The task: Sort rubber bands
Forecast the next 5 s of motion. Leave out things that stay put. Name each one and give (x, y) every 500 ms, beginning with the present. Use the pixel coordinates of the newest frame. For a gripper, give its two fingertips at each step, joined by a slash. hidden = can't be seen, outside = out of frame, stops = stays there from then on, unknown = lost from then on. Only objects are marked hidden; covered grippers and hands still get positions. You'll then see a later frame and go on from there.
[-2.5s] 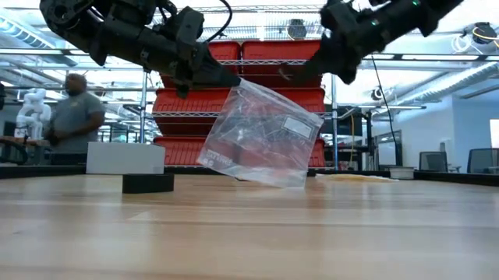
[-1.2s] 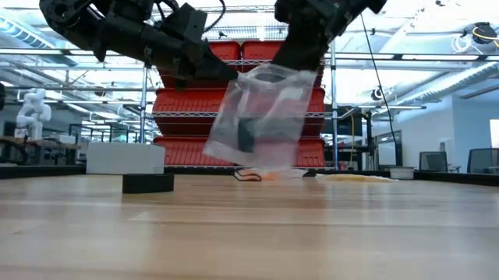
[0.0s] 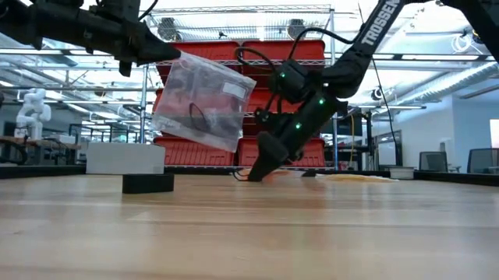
clear zip bag with white label: (203, 101) (200, 111) (207, 122) (213, 125) (215, 123) (212, 123) (213, 113) (207, 107) (211, 111) stops
thin black rubber band: (199, 119) (195, 128) (200, 139) (205, 143) (205, 141) (201, 143) (202, 135) hidden (200, 135) (197, 136) (195, 137)
black rubber band: (247, 176) (255, 134) (242, 81) (228, 65) (222, 80) (214, 128) (216, 138) hidden (217, 139) (214, 142) (213, 141)
wide black rubber band: (148, 184) (148, 184) (148, 184) (148, 184) (148, 184) (148, 184) (148, 184) (148, 184) (136, 157) (218, 50) (214, 65)
robot's left gripper: (181, 55)/(181, 55) (180, 62)/(180, 62) (188, 76)/(188, 76) (193, 72)/(193, 72) (193, 72)/(193, 72) (192, 73)/(192, 73) (189, 58)/(189, 58) (188, 54)/(188, 54) (187, 58)/(187, 58) stops
robot's right gripper: (250, 181)/(257, 179) (264, 158)/(264, 159) (248, 64)/(248, 64) (231, 88)/(231, 88) (226, 87)/(227, 89) (237, 66)/(239, 74) (185, 82)/(184, 96) (155, 175)/(165, 174) (150, 150)/(151, 150) (222, 48)/(222, 48) (224, 78)/(224, 78)

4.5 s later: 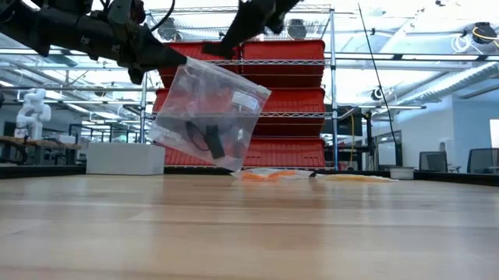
clear zip bag with white label: (211, 113) (211, 111) (212, 111) (211, 112) (202, 124) (212, 143) (227, 162) (242, 180) (249, 182) (257, 184) (264, 185)
thin black rubber band: (197, 136) (195, 137) (194, 138) (195, 138) (182, 155) (189, 165) (202, 173) (214, 181) (213, 184) (213, 187) (213, 189)
black rubber band: (214, 142) (213, 141) (213, 141) (213, 143) (203, 159) (206, 167) (212, 173) (219, 178) (220, 181) (221, 184) (224, 187)
wide black rubber band: (218, 50) (214, 65) (213, 84) (215, 110) (202, 138) (206, 152) (217, 164) (227, 176) (224, 179) (221, 183) (224, 185)
robot's left gripper: (186, 61)/(186, 61) (187, 60)/(187, 60) (187, 60)/(187, 60) (187, 59)/(187, 59) (183, 67)/(183, 67) (174, 50)/(174, 50) (179, 112)/(179, 112) (251, 89)/(249, 83) (223, 148)/(223, 147) (194, 188)/(194, 188) (217, 152)/(217, 152)
robot's right gripper: (222, 48)/(222, 48) (224, 78)/(224, 78) (216, 67)/(218, 68) (277, 68)/(276, 70) (306, 104)/(305, 109) (307, 101)/(306, 106) (313, 96)/(311, 101) (320, 94)/(319, 105) (310, 139)/(315, 145) (306, 179)/(314, 183) (305, 159)/(318, 173)

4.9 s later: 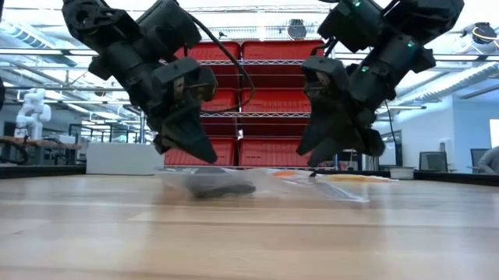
clear zip bag with white label: (261, 184) (276, 187) (291, 180) (298, 139) (296, 124) (290, 123) (291, 122) (281, 123) stops
thin black rubber band: (212, 188) (219, 191) (238, 191) (287, 172) (289, 159) (280, 158) (277, 157) (272, 158) (271, 159) stops
black rubber band: (221, 186) (235, 190) (252, 189) (276, 163) (274, 149) (265, 146) (264, 144) (262, 149) (263, 151) stops
wide black rubber band: (221, 184) (237, 188) (258, 185) (286, 154) (282, 138) (275, 137) (272, 135) (264, 141) (263, 142) stops
robot's left gripper: (213, 162)/(213, 162) (227, 136)/(227, 136) (235, 119)/(235, 119) (241, 94)/(240, 88) (250, 86)/(249, 71) (253, 80)/(252, 66) (254, 75)/(254, 72) stops
robot's right gripper: (298, 153)/(308, 164) (305, 182)/(325, 197) (292, 178)/(293, 178) (279, 83)/(279, 83) (276, 70)/(276, 70) (272, 65)/(272, 65) (270, 63)/(270, 63) (268, 54)/(270, 59) (259, 52)/(262, 61) (257, 65)/(258, 68) (267, 74)/(267, 75)

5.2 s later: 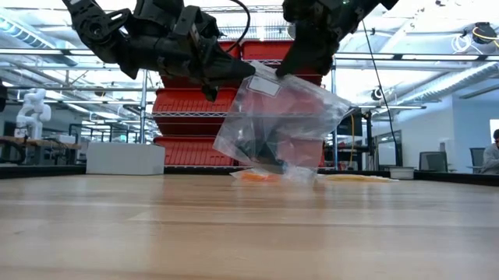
clear zip bag with white label: (281, 124) (280, 123) (282, 123) (270, 147) (268, 175) (278, 175) (316, 182) stops
thin black rubber band: (268, 162) (266, 162) (271, 162) (270, 178) (257, 180) (269, 181) (292, 185) stops
black rubber band: (260, 154) (257, 153) (261, 154) (257, 171) (269, 179) (280, 179) (314, 184) stops
wide black rubber band: (260, 145) (260, 145) (264, 146) (267, 166) (273, 178) (283, 177) (317, 183) stops
bag of orange rubber bands: (271, 174) (271, 174) (271, 174) (271, 174) hidden hidden (267, 173) (251, 168) (196, 167) (192, 178) (188, 178)
robot's left gripper: (255, 72)/(255, 72) (255, 73)/(255, 73) (254, 75)/(254, 75) (242, 110)/(245, 106) (233, 100)/(238, 92) (228, 138)/(233, 135) (248, 166)/(252, 165) (223, 180)/(223, 180) (161, 161)/(161, 161) (163, 136)/(164, 132) (189, 167)/(191, 165)
robot's right gripper: (278, 75)/(278, 76) (315, 94)/(315, 94) (343, 102)/(343, 103) (332, 86)/(334, 91) (286, 137)/(287, 137) (298, 185)/(298, 185) (342, 166)/(342, 166) (354, 160)/(354, 160) (352, 160)/(352, 160) (337, 155)/(337, 155) (306, 157)/(306, 157)

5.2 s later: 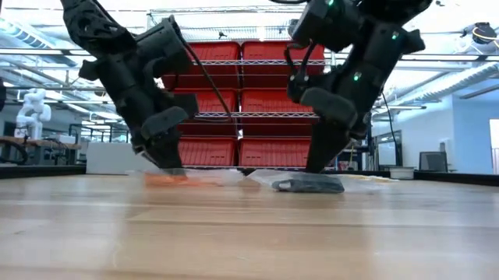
clear zip bag with white label: (313, 181) (292, 180) (284, 180) (278, 180) stops
thin black rubber band: (291, 185) (272, 184) (267, 184) (262, 184) stops
black rubber band: (313, 184) (292, 183) (286, 182) (280, 182) stops
wide black rubber band: (316, 183) (293, 181) (288, 180) (282, 181) stops
bag of orange rubber bands: (187, 177) (150, 180) stops
bag of yellow rubber bands: (356, 178) (356, 178) (356, 178) (356, 178) (356, 178) (356, 178) (363, 179) (386, 182) (409, 185) stops
robot's left gripper: (183, 182)/(183, 182) (152, 173)/(152, 173) (162, 151)/(162, 151) (168, 147)/(168, 147) (171, 146)/(171, 146) (181, 141)/(181, 141) (181, 141)/(181, 141) (182, 140)/(182, 140) (190, 135)/(190, 135) (188, 89)/(188, 89) (183, 82)/(183, 82)
robot's right gripper: (307, 175)/(307, 175) (286, 171)/(286, 171) (278, 169)/(278, 169) (272, 182)/(272, 182) (286, 119)/(287, 119) (344, 165)/(344, 165) (358, 183)/(358, 183) (395, 188)/(395, 188) (401, 184)/(401, 184) (372, 123)/(372, 123) (325, 74)/(325, 74)

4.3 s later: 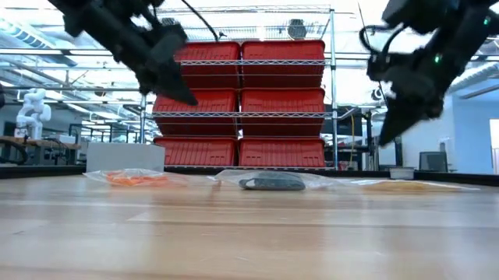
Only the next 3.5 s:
robot's left gripper: (196, 105)/(196, 105) (185, 71)/(185, 71) (157, 82)/(157, 82) (132, 89)/(132, 89) (137, 81)/(137, 81) stops
robot's right gripper: (379, 146)/(379, 147) (329, 87)/(329, 87) (361, 60)/(361, 60) (379, 56)/(379, 56) (375, 95)/(375, 95) stops

